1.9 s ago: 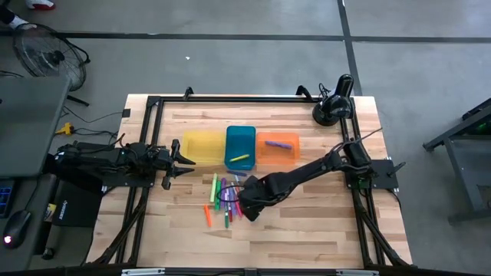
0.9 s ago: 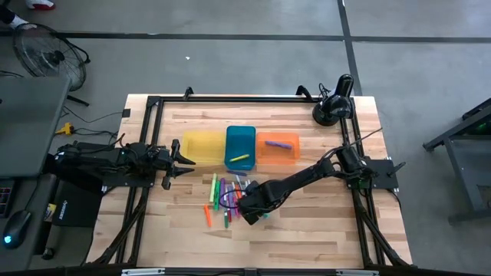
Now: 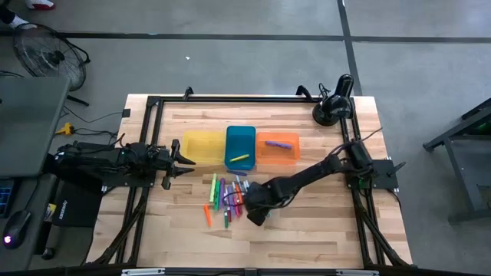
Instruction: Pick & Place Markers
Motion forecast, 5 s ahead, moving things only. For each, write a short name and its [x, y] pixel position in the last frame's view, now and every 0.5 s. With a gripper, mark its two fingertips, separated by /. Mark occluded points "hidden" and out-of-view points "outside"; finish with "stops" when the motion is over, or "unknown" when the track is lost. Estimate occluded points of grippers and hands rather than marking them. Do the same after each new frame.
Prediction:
robot's right gripper: [260, 210]/[263, 206] [262, 209]/[265, 204] [263, 210]/[266, 206] [264, 209]/[266, 206] [265, 205]/[267, 202] [270, 196]/[270, 193] [275, 171]/[275, 168] [283, 146]/[283, 143] [283, 144]/[283, 141] [280, 147]/[280, 144] [280, 151]/[280, 146]

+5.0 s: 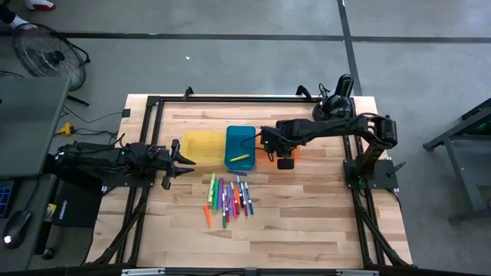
robot's right gripper: [280, 151]/[280, 146] [272, 150]/[274, 140] [262, 179]/[268, 171] [248, 191]/[256, 186] [246, 197]/[254, 191] [247, 198]/[255, 193] [251, 198]/[256, 194] [256, 198]/[258, 197] stops

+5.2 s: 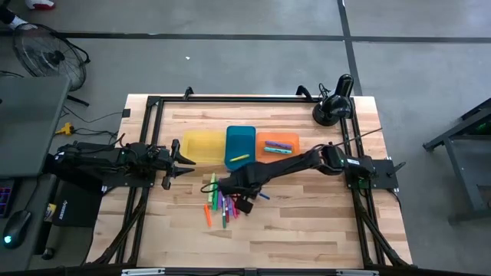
white marker with blue cap: [255, 191] hidden hidden hidden hidden [206, 154] stops
robot's right gripper: [253, 189]/[253, 188] [239, 158]/[239, 157] [215, 141]/[215, 140] [204, 141]/[204, 140] [205, 147]/[205, 146] [205, 148]/[205, 142] [217, 146]/[219, 139] [230, 165]/[231, 158] [234, 184]/[235, 177] stops

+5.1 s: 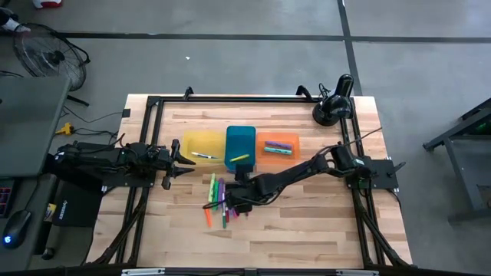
robot's right gripper: [235, 186]/[235, 178] [234, 178]/[234, 171] [234, 172]/[234, 164] [234, 175]/[235, 167] [235, 177]/[235, 169] [236, 176]/[237, 169] [234, 178]/[235, 171] [235, 182]/[235, 175] [237, 182]/[237, 174] [240, 181]/[239, 177] [240, 178]/[239, 177]

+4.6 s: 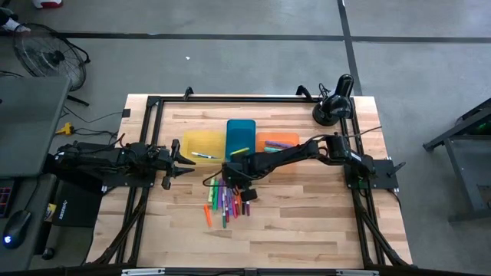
white marker with maroon cap: [248, 199] [253, 199] [258, 198] [264, 196] [271, 194] [278, 192] [285, 188] [292, 184] [299, 180] [303, 177] [305, 176]
robot's right gripper: [240, 180]/[239, 177] [240, 178]/[239, 177] [237, 173]/[236, 172] [236, 153]/[235, 152] [238, 148]/[238, 146] [238, 151]/[238, 150] [237, 153]/[237, 148] [250, 146]/[252, 138] [276, 155]/[280, 148] [301, 166]/[307, 159] [304, 177]/[311, 168]

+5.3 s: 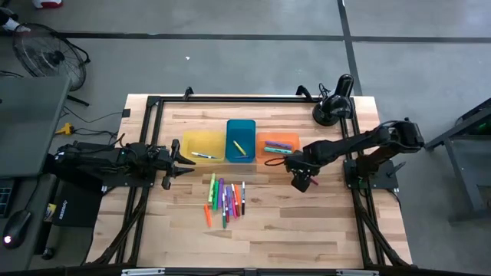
white marker with maroon cap: [305, 176] [305, 176] [304, 176] [304, 176] [301, 177] [289, 174] [277, 171] [261, 166] [239, 154] [220, 145] [213, 141]
robot's right gripper: [303, 178]/[310, 169] [302, 179]/[307, 170] [300, 181]/[306, 173] [300, 181]/[304, 176] [302, 184]/[304, 181] [302, 183]/[302, 182] [285, 181]/[285, 180] [259, 166]/[259, 164] [240, 153]/[240, 152] [220, 145]/[220, 144] [206, 142]/[206, 141]

